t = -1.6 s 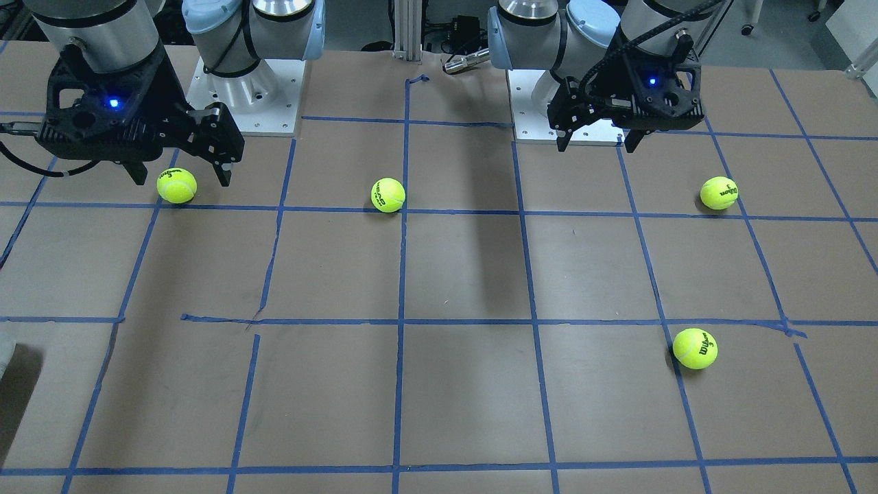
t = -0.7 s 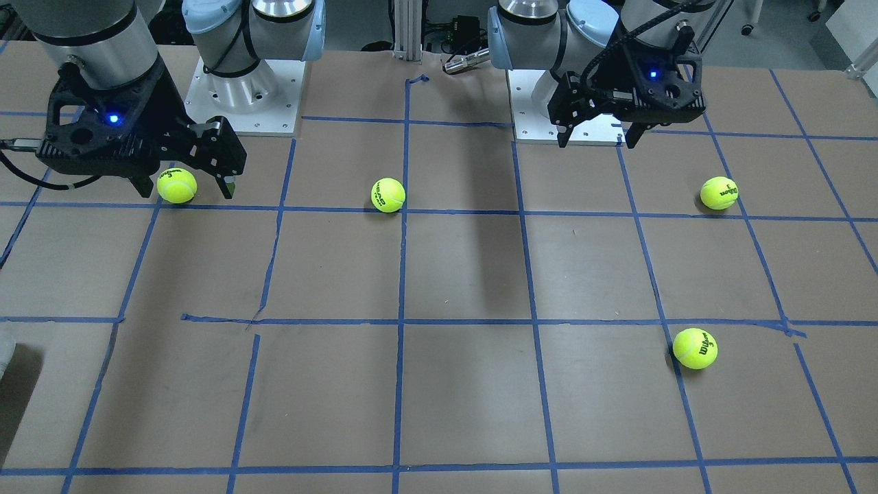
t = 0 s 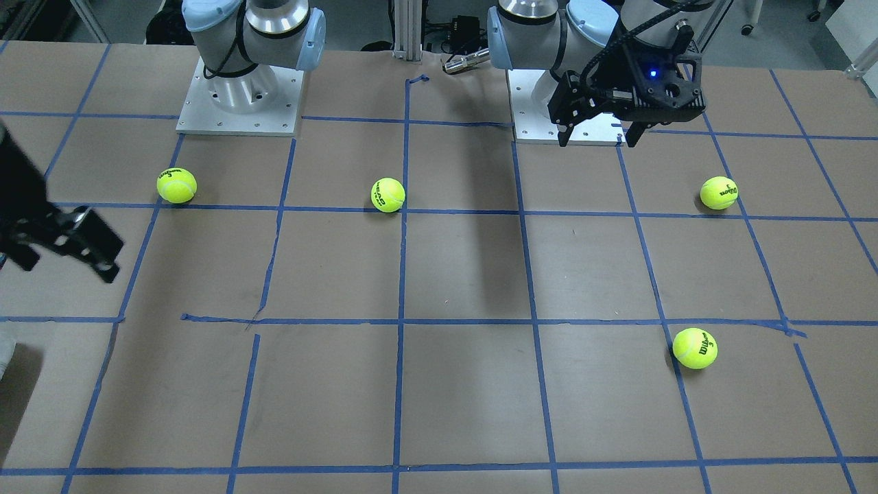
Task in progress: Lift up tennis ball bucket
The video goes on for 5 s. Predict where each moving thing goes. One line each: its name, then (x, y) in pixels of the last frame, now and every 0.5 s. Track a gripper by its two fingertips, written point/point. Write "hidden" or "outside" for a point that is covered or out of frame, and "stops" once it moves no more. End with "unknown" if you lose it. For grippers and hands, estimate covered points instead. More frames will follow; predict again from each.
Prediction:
robot's left gripper: (626, 144)/(564, 145) (628, 144)/(565, 145) (627, 144)/(565, 145) (627, 144)/(565, 145) (628, 144)/(566, 146) (628, 145)/(566, 146) (630, 144)/(568, 146) (632, 144)/(569, 146) (641, 144)/(578, 145) (703, 153)/(639, 152) (746, 157)/(683, 156)
robot's right gripper: (82, 300)/(8, 288) outside outside outside outside outside outside outside (67, 433)/(7, 451) (249, 391)/(199, 425) (393, 346)/(369, 389)

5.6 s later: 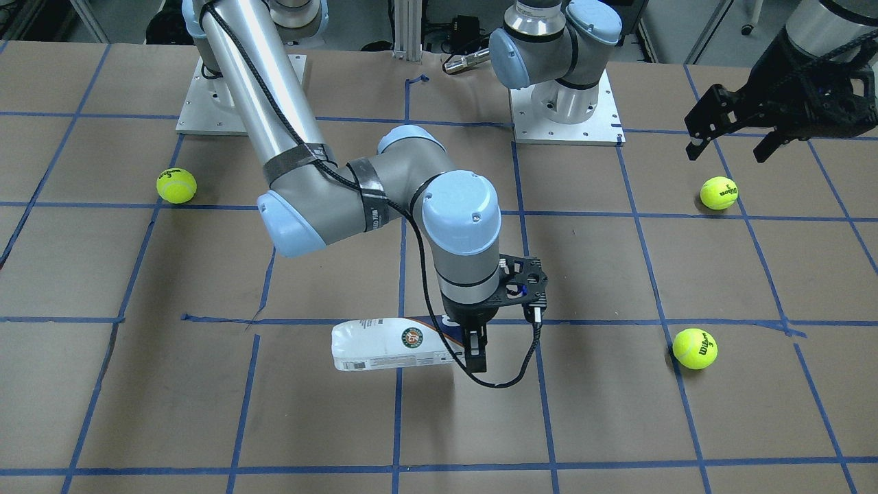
clear tennis ball can with white label: (402, 343) (415, 341) (428, 338) (438, 336) stops
robot's left gripper: (754, 157)/(692, 157) (755, 156)/(694, 156) (755, 156)/(693, 156) (757, 156)/(695, 156) (758, 156)/(696, 155) (738, 176)/(679, 173) (647, 237)/(594, 222) (572, 292)/(528, 273) (533, 310)/(496, 293) (510, 317)/(474, 301) (499, 323)/(465, 309)
robot's right gripper: (484, 313)/(489, 354) (487, 313)/(493, 352) (488, 312)/(493, 351) (497, 303)/(499, 350) (489, 294)/(488, 344) (401, 262)/(373, 319) (271, 203)/(210, 253) (247, 176)/(167, 197) (232, 155)/(154, 155) stops

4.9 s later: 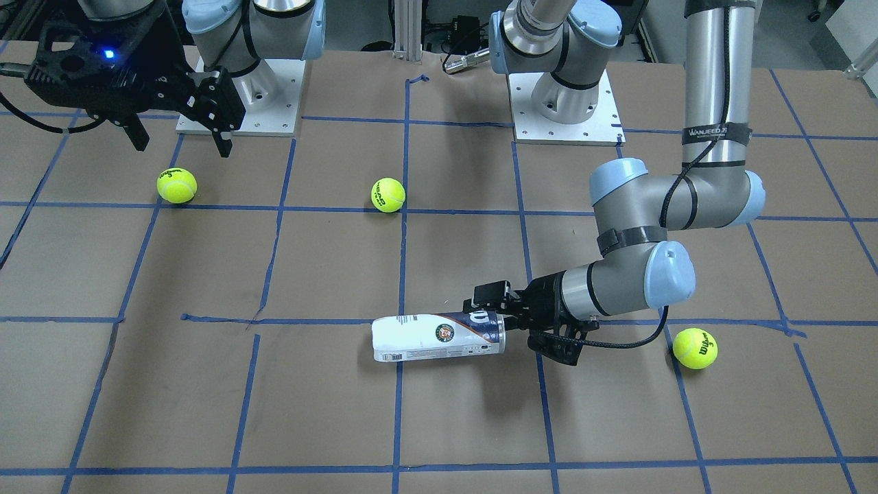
clear tennis ball can with white label: (438, 336) (445, 342) (452, 348) (494, 362) (506, 369) (516, 376) (512, 374) stops
robot's left gripper: (501, 323)/(467, 308) (488, 322)/(463, 313) (482, 325)/(473, 324) (497, 338)/(493, 338) (523, 341)/(520, 340) (507, 345)/(505, 343) (499, 335)/(492, 331) (518, 337)/(467, 309) (540, 298)/(476, 275) (608, 252)/(538, 241) (636, 197)/(570, 191)

